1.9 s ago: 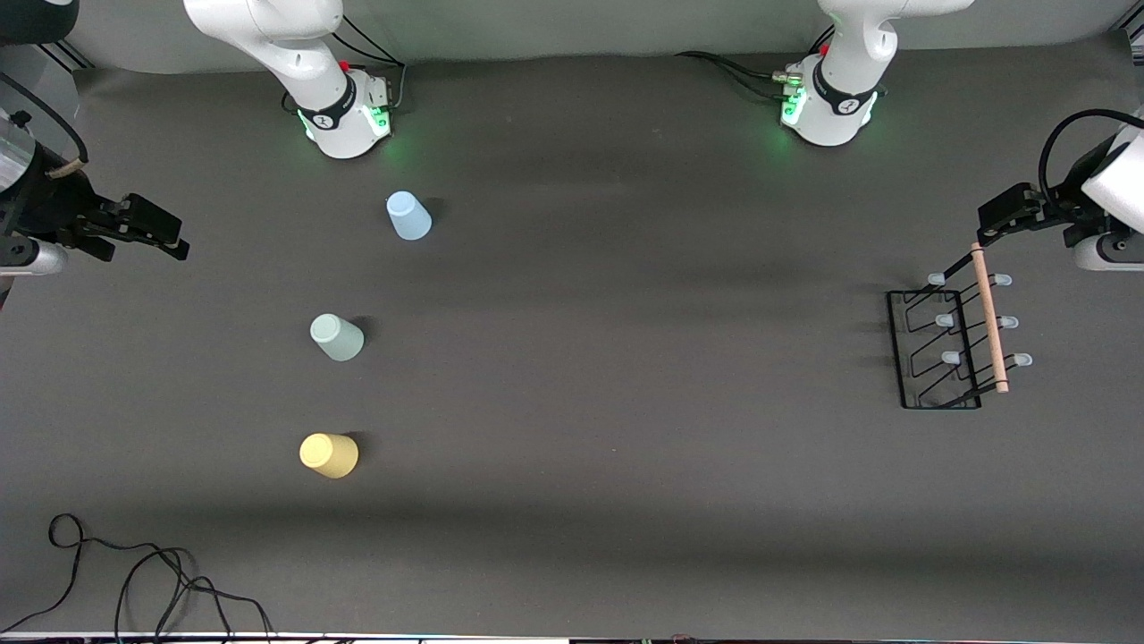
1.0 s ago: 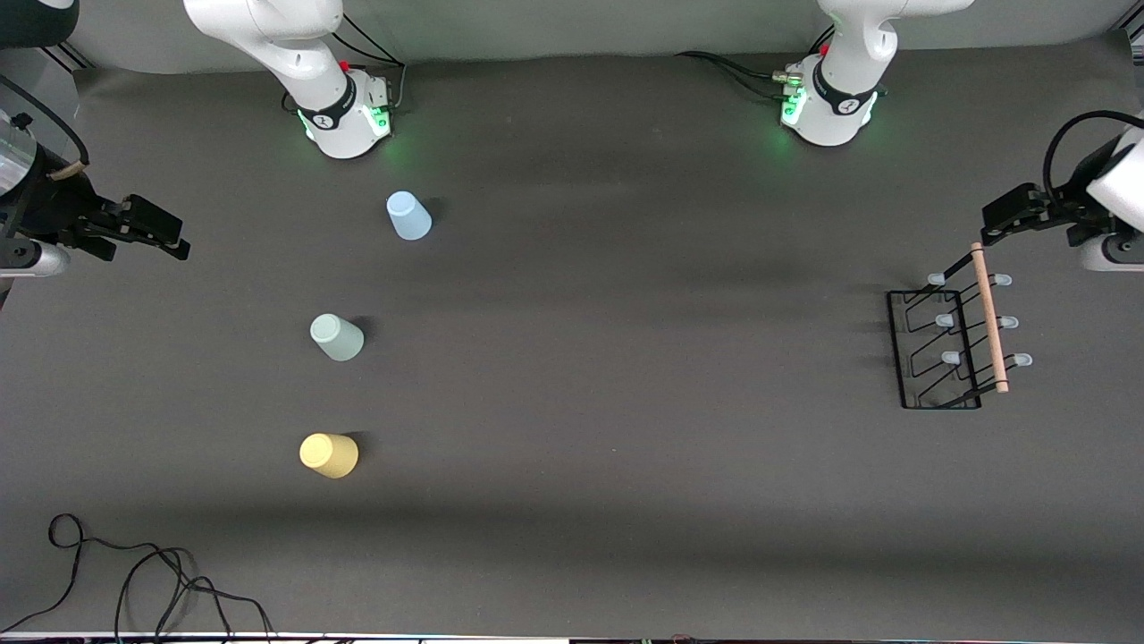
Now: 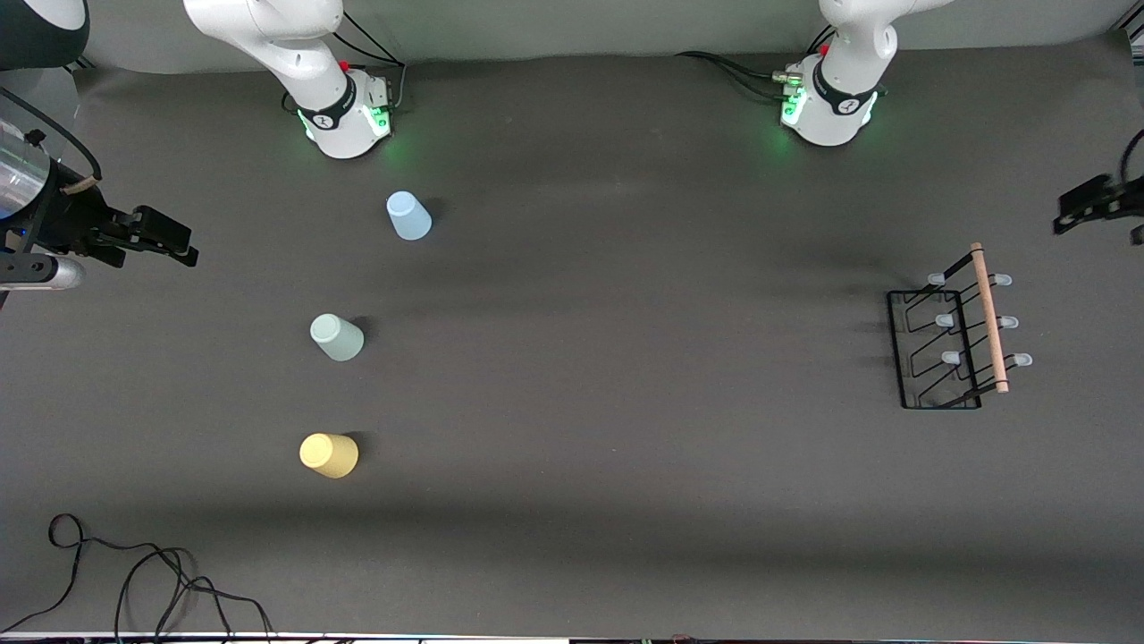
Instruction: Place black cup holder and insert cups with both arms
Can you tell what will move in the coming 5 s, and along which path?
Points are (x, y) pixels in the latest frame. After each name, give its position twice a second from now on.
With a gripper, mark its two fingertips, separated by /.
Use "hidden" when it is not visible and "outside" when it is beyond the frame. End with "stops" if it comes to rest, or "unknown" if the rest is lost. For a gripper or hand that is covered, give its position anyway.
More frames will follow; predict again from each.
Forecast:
black wire cup holder with wooden handle: (953, 340) (953, 340) (959, 339) (966, 339) (991, 335) (1014, 329) (899, 339) (715, 337) (592, 329) (562, 336) (561, 343)
robot's left gripper: (1061, 228)/(1136, 237) (991, 276)/(1053, 285) (965, 293)/(1020, 304) (982, 305)/(993, 307) (1029, 302)/(1040, 303) (1093, 285)/(1106, 285) (937, 305)/(949, 304) (706, 295)/(717, 293) (572, 273)/(583, 273) (550, 299)/(559, 299) (550, 314)/(559, 314)
robot's right gripper: (127, 261)/(193, 260) (130, 265)/(196, 265) (130, 265)/(197, 265) (130, 265)/(197, 265) (130, 266)/(196, 265) (129, 269)/(196, 268) (136, 281)/(202, 281) (180, 308)/(241, 307) (239, 328)/(292, 326) (275, 328)/(323, 326) (295, 334)/(340, 333)

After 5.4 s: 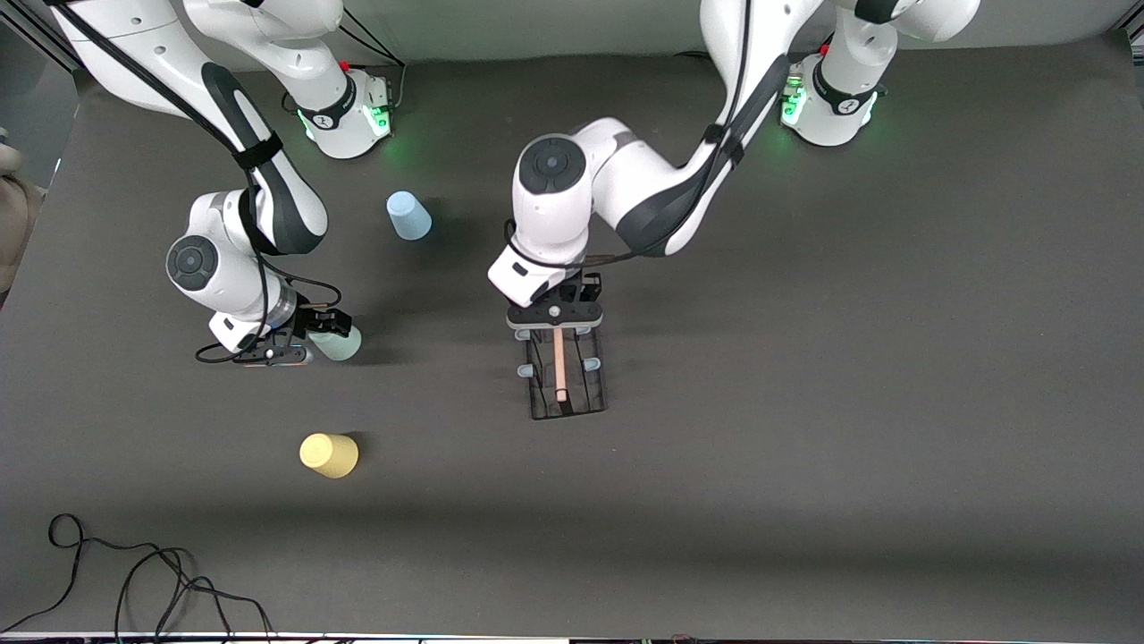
pale green cup: (334, 336) (338, 337) (370, 331) (453, 306) (506, 292) (515, 294) (521, 295) (524, 302) stops
robot's left gripper: (535, 315)/(568, 313) (595, 287)/(660, 284) (804, 272)/(874, 275) (943, 265)/(1015, 271) (990, 242)/(1070, 248) (982, 234)/(1064, 240) stops
robot's right gripper: (303, 334)/(345, 332) (304, 336)/(336, 334) (348, 326)/(384, 325) (451, 277)/(487, 282) (488, 281)/(524, 286) (503, 281)/(538, 286) (495, 284)/(533, 290) (452, 306)/(495, 313) (291, 374)/(336, 373) (281, 399)/(325, 397) (294, 432)/(337, 431)

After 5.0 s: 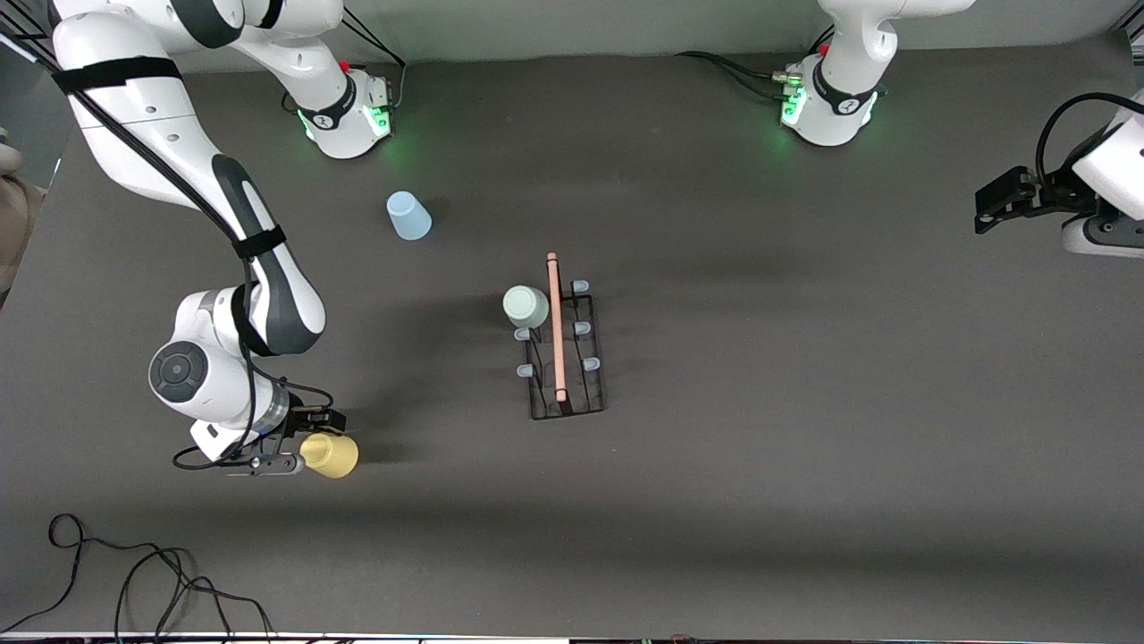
yellow cup: (329, 454) (329, 454) (330, 450) (355, 434) (446, 388) (501, 379) (517, 381) (526, 379) stops
robot's right gripper: (294, 432)/(337, 431) (300, 445)/(340, 444) (306, 454)/(339, 453) (325, 420)/(361, 423) (424, 377)/(457, 386) (479, 363)/(511, 376) (499, 365)/(531, 378) (497, 368)/(534, 384) (466, 370)/(513, 388) (311, 343)/(366, 348) (236, 293)/(296, 298)

